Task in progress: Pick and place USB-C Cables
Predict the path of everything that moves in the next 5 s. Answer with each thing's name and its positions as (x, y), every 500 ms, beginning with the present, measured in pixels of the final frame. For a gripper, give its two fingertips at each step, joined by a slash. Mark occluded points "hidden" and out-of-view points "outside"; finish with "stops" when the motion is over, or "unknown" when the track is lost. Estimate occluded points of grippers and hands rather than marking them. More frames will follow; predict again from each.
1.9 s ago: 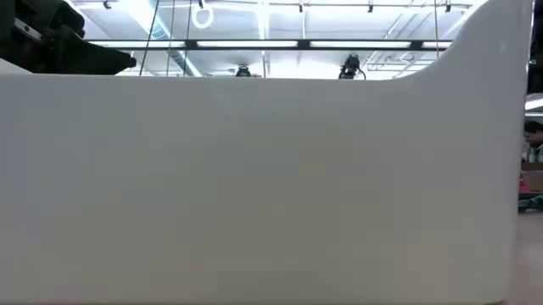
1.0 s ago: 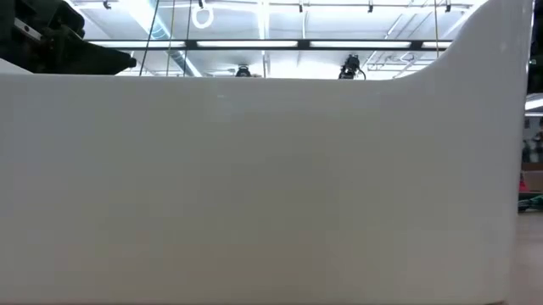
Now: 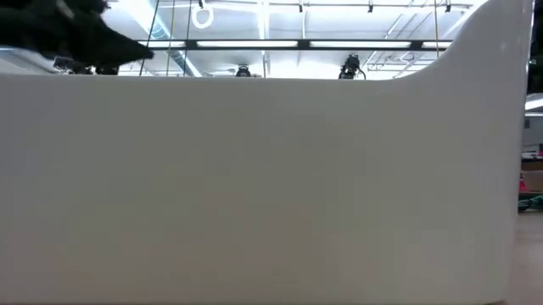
white plastic bin: (255, 182) (255, 182) (255, 182) (255, 182) (255, 182) (255, 182) (255, 182) (237, 182) (226, 150) (226, 164) (229, 183)
left gripper: (154, 55)/(117, 71) (136, 119)/(106, 123) (154, 148)/(126, 151) (172, 177)/(145, 178) (204, 138)/(183, 139) outside (282, 73)/(259, 75) (250, 140)/(228, 140) (244, 140)/(218, 140) (290, 46)/(229, 56) (227, 6)/(129, 10)
right gripper: (428, 78)/(460, 110) (420, 76)/(460, 110) (420, 76)/(460, 110) (420, 76)/(460, 110) (420, 76)/(460, 110) (420, 76)/(460, 110) (420, 76)/(460, 110) (417, 76)/(460, 110) stops

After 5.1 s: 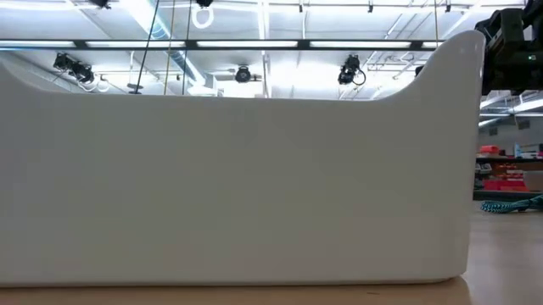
navy braided cable: hidden hidden hidden hidden hidden hidden hidden (238, 47) (273, 69) hidden hidden
left gripper: (205, 7)/(102, 7) (163, 42)/(85, 0) (98, 4)/(8, 0) (40, 33)/(2, 27) outside outside outside (258, 41)/(238, 44) (297, 69)/(269, 77) (310, 87)/(243, 95) (271, 93)/(196, 102)
right gripper: (416, 73)/(460, 108) (416, 73)/(460, 108) (417, 54)/(462, 91) (423, 35)/(467, 77) (427, 26)/(469, 70) (438, 18)/(476, 65) (442, 29)/(479, 74) (445, 34)/(481, 79) (450, 31)/(484, 77) (451, 30)/(484, 76) (443, 62)/(480, 97)

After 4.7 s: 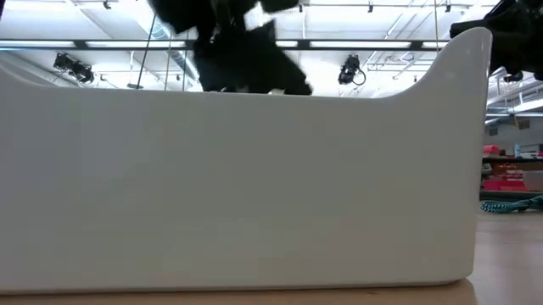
white plastic bin: (233, 183) (233, 183) (233, 183) (233, 183) (233, 183) (233, 183) (233, 183) (248, 183) (260, 182) stops
teal braided cable: (519, 204) (519, 204) (519, 204) (519, 204) (514, 204) (416, 79) (311, 38) (251, 69) hidden hidden hidden
left gripper: (311, 91)/(225, 98) (244, 94)/(176, 104) (178, 97)/(127, 110) (176, 88)/(127, 107) (182, 71)/(134, 90) (183, 68)/(136, 86) (181, 66)/(134, 86) (181, 65)/(134, 86) (181, 65)/(134, 86) (178, 63)/(133, 86) (176, 62)/(132, 86)
right gripper: (451, 30)/(484, 76) (437, 83)/(478, 110) (424, 136)/(471, 144) (442, 186)/(491, 192) (471, 205)/(493, 208) (404, 70)/(417, 69) (305, 15)/(321, 16) (224, 61)/(245, 66) (218, 55)/(247, 73) outside outside

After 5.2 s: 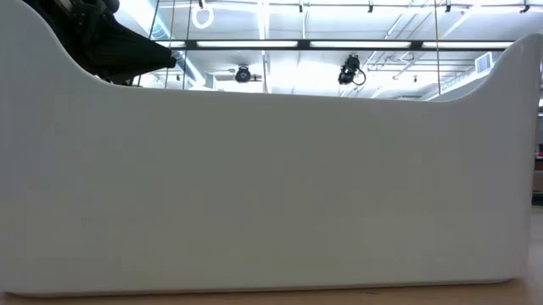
red braided cable: hidden hidden hidden (519, 41) hidden (327, 38) hidden hidden hidden hidden hidden
left gripper: (176, 62)/(132, 86) (176, 62)/(132, 86) (176, 62)/(132, 86) (176, 62)/(132, 86) (176, 62)/(132, 86) (176, 62)/(132, 86) (176, 62)/(132, 86) (176, 62)/(132, 86) (178, 106)/(140, 121) (180, 149)/(148, 157) (182, 193)/(157, 193)
right gripper: outside outside outside outside outside (305, 21)/(322, 27) (248, 106)/(293, 110) (339, 0)/(372, 4) (386, 47)/(420, 54) (433, 93)/(469, 103) (479, 140)/(518, 152)

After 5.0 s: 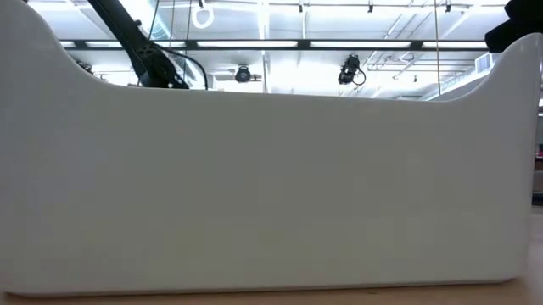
teal braided cable: hidden hidden hidden (223, 24) (280, 37) (293, 76) hidden hidden hidden hidden hidden
left gripper: (182, 193)/(157, 193) (201, 134)/(178, 135) (221, 75)/(199, 77) (235, 20)/(215, 25) (285, 40)/(268, 50) (279, 87)/(260, 93) outside outside outside outside (148, 148)/(115, 152)
right gripper: (479, 140)/(518, 152) outside outside outside outside outside outside outside outside outside (327, 197)/(344, 197)

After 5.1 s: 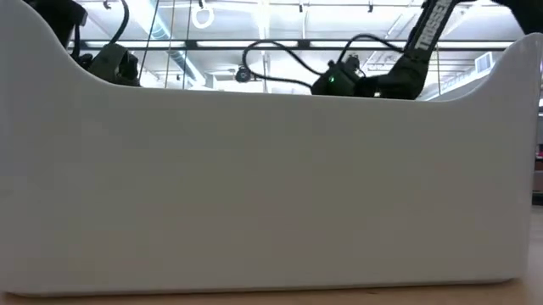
white plastic bin: (260, 182) (260, 182) (260, 182) (260, 182) (255, 165) (277, 178) (284, 181) (286, 182) (291, 183) (296, 184) (297, 185)
navy braided cable: hidden hidden (329, 68) (355, 44) (284, 19) (328, 28) (368, 16) (361, 21) hidden hidden hidden
left gripper: (148, 148)/(115, 152) (167, 124)/(127, 133) (185, 100)/(140, 114) (193, 73)/(148, 91) (192, 64)/(146, 86) (192, 64)/(146, 86) (192, 62)/(146, 85) (191, 59)/(145, 83) (189, 54)/(144, 79) (187, 49)/(143, 75) (187, 64)/(143, 86)
right gripper: (327, 197)/(344, 197) (316, 129)/(333, 132) (305, 61)/(322, 68) (318, 25)/(335, 36) (267, 25)/(284, 36) (322, 21)/(337, 28) (359, 2)/(376, 5) (358, 4)/(379, 15) (361, 2)/(393, 21) (364, 0)/(408, 28) (399, 127)/(441, 136)

